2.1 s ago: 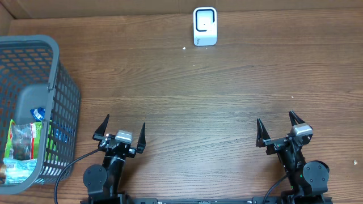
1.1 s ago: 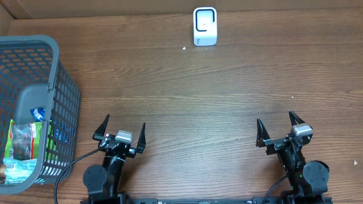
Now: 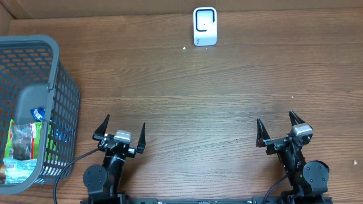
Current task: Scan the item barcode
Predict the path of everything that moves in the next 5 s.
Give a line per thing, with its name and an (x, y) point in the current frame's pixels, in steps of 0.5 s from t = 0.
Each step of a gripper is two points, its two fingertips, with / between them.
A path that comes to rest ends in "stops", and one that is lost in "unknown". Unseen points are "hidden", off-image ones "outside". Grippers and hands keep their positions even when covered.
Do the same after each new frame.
robot's left gripper: (110, 118)/(141, 124) (111, 119)/(141, 123) (112, 120)/(141, 122) (105, 121)/(135, 122) (93, 108)/(127, 105) (93, 86)/(126, 80) (82, 61)/(107, 49) (50, 65)/(76, 46) outside/(19, 88) outside (13, 138)/(19, 124)

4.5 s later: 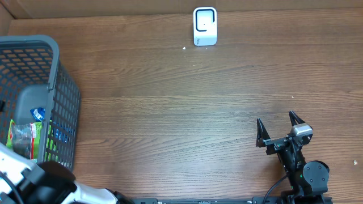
green candy bag: (31, 142) (31, 142) (31, 142) (31, 141) (31, 139) (32, 137) (34, 123) (35, 120) stops
robot's left gripper: outside (13, 138)/(19, 124) (37, 139)/(42, 125) (29, 146)/(35, 125) (34, 148)/(39, 133) (35, 141)/(35, 141) (9, 98)/(9, 98) (17, 114)/(26, 98) (24, 119)/(32, 104) (31, 130)/(36, 120) (37, 127)/(37, 127)

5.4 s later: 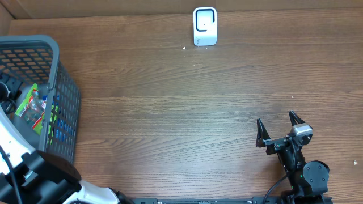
blue snack packet: (55, 120) (56, 118) (58, 114) (57, 112) (54, 107) hidden hidden (51, 104) (34, 90) (35, 88) (50, 94)
green candy bag: (37, 112) (39, 112) (41, 112) (40, 114) (38, 118) (37, 120) (37, 120) (38, 119) (39, 119) stops
robot's left gripper: (13, 96)/(13, 96) (44, 101)/(51, 93) (53, 104)/(59, 98) (56, 109)/(66, 101) (40, 116)/(52, 107) (51, 118)/(61, 110) (51, 122)/(64, 112) (54, 117)/(54, 117) (11, 78)/(11, 78) outside outside/(4, 68)

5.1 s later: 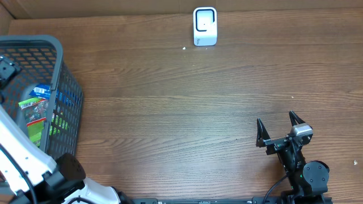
blue snack packet: (52, 95) (52, 95) (53, 95) (54, 93) (52, 91) (54, 92) (54, 92) (49, 90) (38, 84) (32, 67) (54, 55)
robot's left gripper: outside/(9, 71) (27, 98)/(37, 80) (50, 103)/(57, 86) (55, 102)/(61, 88) (67, 110)/(72, 95) (52, 98)/(57, 81) (61, 106)/(66, 90) (63, 103)/(64, 102) (51, 99)/(51, 99) (20, 79)/(20, 78) (63, 70)/(64, 70)

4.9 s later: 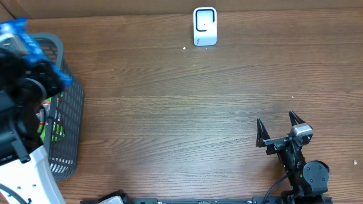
blue snack packet: (40, 52) (129, 72) (169, 85) (171, 90) (173, 95) stops
robot's left gripper: (49, 69)/(50, 69) (144, 81)/(144, 81) (172, 87)/(172, 87) (170, 99)/(179, 98) (167, 76)/(182, 75) (108, 72)/(126, 66) (47, 82)/(68, 68) (50, 79)/(70, 66) (53, 78)/(72, 67) (21, 80)/(44, 63) outside

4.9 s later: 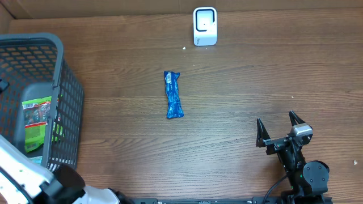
green candy bag: (41, 123) (41, 123) (41, 123) (41, 123) (41, 123) (44, 119) (53, 111) (53, 111) (53, 110) (45, 99) (31, 82)
robot's left gripper: outside (5, 115)/(30, 92) (27, 117)/(51, 100) (25, 113)/(52, 100) (30, 118)/(51, 107) (42, 113)/(42, 113) (54, 100)/(54, 100) (40, 114)/(62, 98) (46, 114)/(61, 105) (57, 108)/(57, 108) (20, 76)/(20, 76)

